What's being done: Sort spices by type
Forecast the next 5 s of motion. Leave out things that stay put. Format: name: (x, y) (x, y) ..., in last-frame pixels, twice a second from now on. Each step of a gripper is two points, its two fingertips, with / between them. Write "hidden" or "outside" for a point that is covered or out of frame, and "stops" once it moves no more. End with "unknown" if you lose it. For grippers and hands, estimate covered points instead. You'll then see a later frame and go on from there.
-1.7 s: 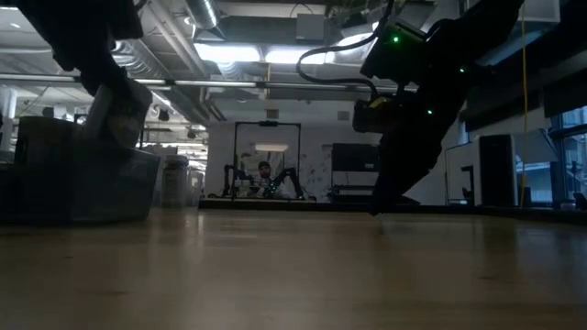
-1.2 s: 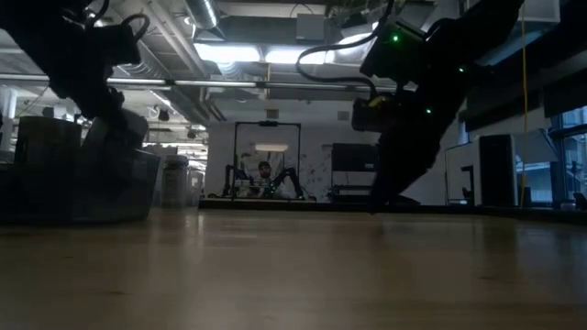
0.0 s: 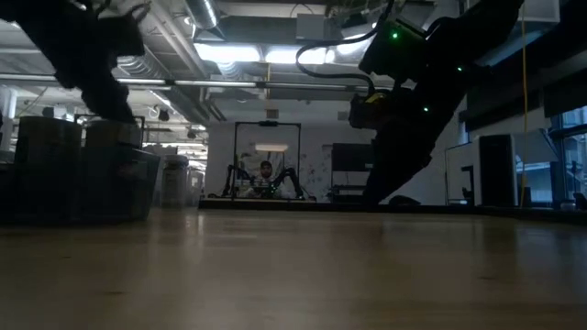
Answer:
red smoked paprika tin: hidden hidden hidden hidden hidden hidden hidden hidden hidden (571, 194) (500, 193)
robot's left gripper: (138, 134)/(131, 119) (190, 80)/(193, 62) (228, 86)/(226, 64) (250, 83)/(250, 57) stops
robot's right gripper: (361, 208)/(367, 208) (358, 204)/(364, 208) (390, 154)/(382, 165) (538, 55)/(489, 99) outside outside outside outside outside outside (461, 148)/(461, 148)

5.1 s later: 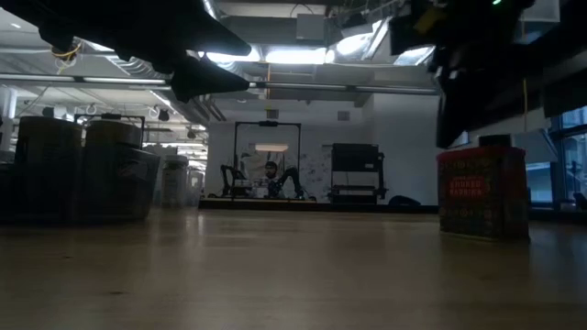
red smoked paprika tin: (482, 192) (482, 192) (482, 192) (482, 192) (476, 192) (437, 186) (361, 161) (308, 134) (297, 126) (285, 122) (222, 74)
robot's left gripper: (249, 85)/(251, 55) (249, 85)/(251, 55) (249, 85)/(251, 55) (249, 85)/(251, 55) (249, 85)/(251, 54) (248, 90)/(254, 63) (257, 75)/(250, 39) (293, 79)/(279, 50) (310, 98)/(305, 76) (307, 95)/(300, 79) (256, 79)/(242, 56)
robot's right gripper: (445, 148)/(445, 148) (491, 81)/(491, 81) (567, 87)/(566, 90) (492, 112)/(509, 124) (478, 178)/(497, 167) (464, 181)/(462, 174) (379, 154)/(380, 151) (327, 130)/(333, 131) (316, 117)/(322, 121) (303, 102)/(309, 109) (338, 77)/(338, 93)

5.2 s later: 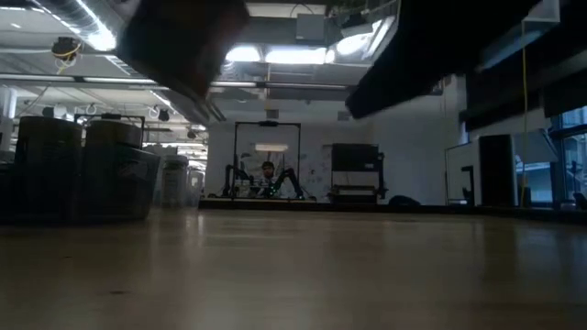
robot's left gripper: (221, 29)/outside outside outside outside outside outside (62, 18)/outside (204, 34)/outside (248, 51)/outside (326, 61)/(342, 7) (343, 57)/(364, 5)
robot's right gripper: (350, 110)/(355, 118) (354, 151)/(375, 171) (346, 141)/(374, 166) (337, 125)/(368, 155) (337, 125)/(368, 156) (335, 122)/(365, 160) (395, 57)/(389, 103) outside/(403, 34) outside outside outside

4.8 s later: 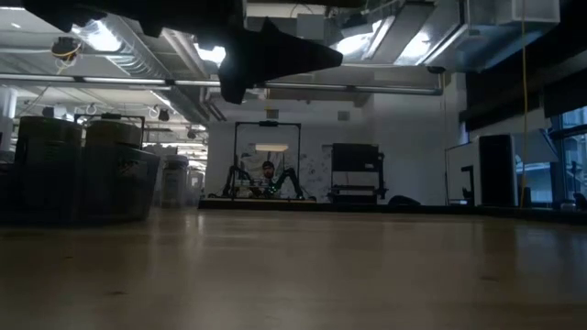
robot's left gripper: (343, 57)/(364, 4) (343, 57)/(364, 5) (343, 58)/(363, 8) (342, 58)/(363, 7) (340, 48)/outside (340, 48)/outside (339, 49)/outside (339, 49)/outside (338, 55)/(357, 1) (338, 61)/(357, 9) (338, 63)/(358, 12)

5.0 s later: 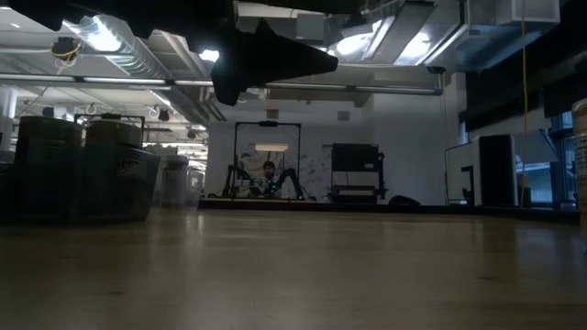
spice jar with white label: (584, 172) (578, 166) (554, 143) (476, 115) (373, 93) (274, 88) (212, 123) (204, 165) (204, 171) stops
robot's left gripper: (338, 63)/(358, 12) (338, 62)/(358, 12) (336, 48)/outside outside outside (114, 16)/outside (119, 23)/outside (134, 33)/outside (156, 48)/(144, 19) (202, 96)/(196, 69) (218, 120)/(210, 104)
robot's right gripper: outside outside/(574, 129) (585, 84)/(544, 108) (477, 52)/(461, 85) (374, 18)/(378, 55) (268, 30)/(287, 59) (190, 80)/(216, 98) (187, 113)/(215, 128) (240, 88)/(258, 102) (333, 177)/(352, 166) (338, 200)/(360, 189)

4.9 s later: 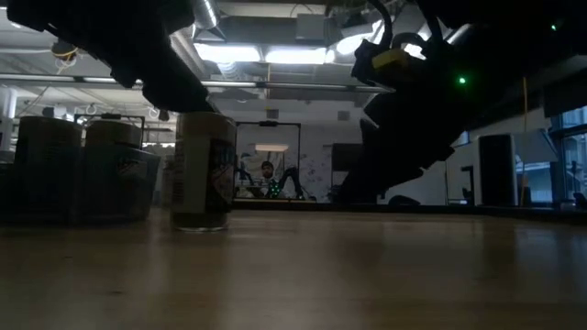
spice jar with white label: (204, 171) (205, 170) (206, 168) (162, 123) (118, 79) (82, 70) (78, 121) (95, 156) (97, 163) (93, 165) (99, 167)
robot's left gripper: (218, 117)/(211, 99) (219, 143)/(211, 134) (224, 134)/(219, 125) (188, 53)/(176, 23) (141, 37)/outside (118, 48)/(103, 14) (110, 89)/(97, 73) (120, 123)/(109, 117) (125, 125)/(113, 120) (123, 127)/(107, 121) (129, 104)/(111, 91)
robot's right gripper: (339, 201)/(360, 190) (337, 198)/(359, 187) (332, 184)/(356, 172) (332, 186)/(356, 173) (332, 186)/(356, 173) (332, 184)/(356, 172) (330, 182)/(355, 170) (329, 184)/(354, 172) (328, 184)/(354, 173) (329, 185)/(354, 174) (331, 192)/(354, 181)

